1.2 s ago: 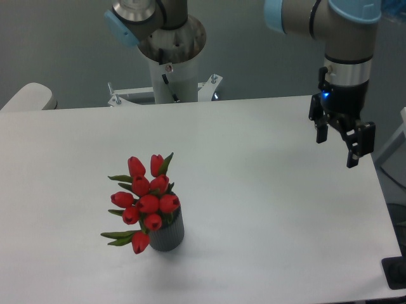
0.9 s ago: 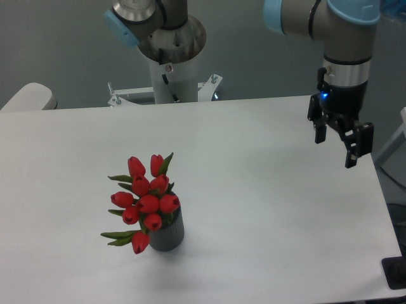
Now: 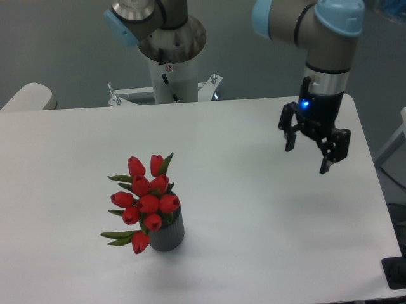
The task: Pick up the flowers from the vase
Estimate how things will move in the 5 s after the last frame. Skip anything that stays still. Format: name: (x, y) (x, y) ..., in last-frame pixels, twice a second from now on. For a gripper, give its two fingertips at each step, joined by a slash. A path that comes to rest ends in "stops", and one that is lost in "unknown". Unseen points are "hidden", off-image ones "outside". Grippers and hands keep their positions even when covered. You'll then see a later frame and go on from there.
red tulip bouquet: (145, 205) (145, 205) (145, 205) (145, 205) (145, 205) (145, 205) (145, 204) (145, 204) (151, 207) (152, 199) (155, 185)
gripper: (323, 169)/(290, 149) (296, 177)/(263, 157) (246, 187)/(211, 165) (198, 193)/(167, 167) (185, 202)/(156, 174) (183, 213)/(155, 184) (173, 220)/(146, 190) (163, 219)/(148, 201) (162, 217)/(153, 206) (160, 209)/(151, 199) (162, 199)/(150, 188)

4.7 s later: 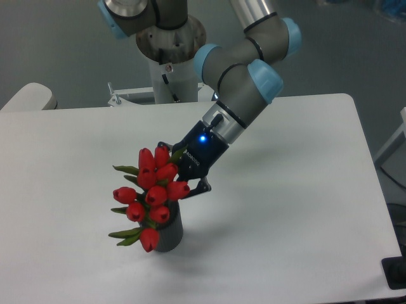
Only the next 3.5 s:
red tulip bouquet: (152, 196) (156, 180) (165, 163) (198, 154) (254, 167) (291, 184) (298, 190) (297, 192)
gripper: (160, 205)/(149, 194) (162, 194)/(150, 183) (167, 179)/(153, 167) (189, 165)/(173, 153) (256, 189)/(239, 179) (288, 206)/(272, 197) (291, 209)/(274, 199) (290, 210)/(274, 201)

